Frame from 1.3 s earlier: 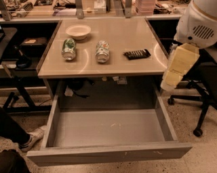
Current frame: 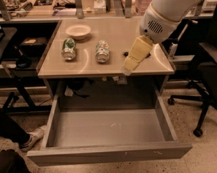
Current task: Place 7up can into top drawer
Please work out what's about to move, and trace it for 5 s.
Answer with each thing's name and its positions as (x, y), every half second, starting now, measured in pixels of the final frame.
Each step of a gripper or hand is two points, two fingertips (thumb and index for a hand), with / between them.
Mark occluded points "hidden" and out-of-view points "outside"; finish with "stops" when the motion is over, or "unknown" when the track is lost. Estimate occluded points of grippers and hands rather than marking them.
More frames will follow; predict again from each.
robot gripper with yellow fingers: (125, 73)/(149, 33) (115, 62)/(142, 31) (105, 58)/(137, 32) (95, 48)/(131, 33) (90, 43)/(127, 32) (85, 44)/(122, 33) (80, 44)/(117, 34) (83, 47)/(119, 39) (83, 50)/(119, 42) (82, 53)/(117, 44) (83, 55)/(114, 46)
human hand: outside outside (8, 115)/(0, 121) (10, 116)/(1, 124) outside (9, 117)/(2, 124) (15, 122)/(6, 130) (15, 126)/(6, 134) (14, 129)/(5, 136) outside outside

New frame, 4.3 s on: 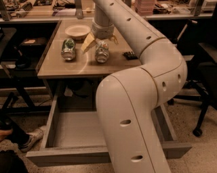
silver and green 7up can: (102, 52) (102, 52) (102, 52) (101, 53) (100, 53) (105, 53) (114, 56) (117, 64) (119, 68) (120, 82) (120, 87)
robot gripper with yellow fingers: (82, 52)/(117, 44) (82, 54)/(115, 46) (85, 56)/(113, 48) (92, 58)/(108, 51) (93, 57)/(107, 51) (97, 57)/(112, 50) (105, 59)/(120, 52) (107, 66)/(124, 59) (108, 69)/(125, 62) (108, 84)/(126, 76) (108, 89)/(126, 81)

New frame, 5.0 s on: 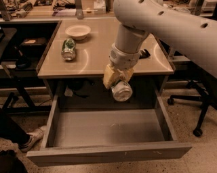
silver and green 7up can: (120, 87) (118, 96) (117, 102) (115, 107) (112, 114) (109, 118) (109, 119) (109, 123) stops
robot gripper with yellow fingers: (108, 89)/(126, 81) (107, 97)/(125, 90) (106, 102)/(124, 97) (105, 106)/(122, 102) (103, 111)/(119, 110) (101, 115)/(117, 115) (100, 116)/(117, 116) (101, 119)/(118, 120) (101, 120)/(118, 122) stops

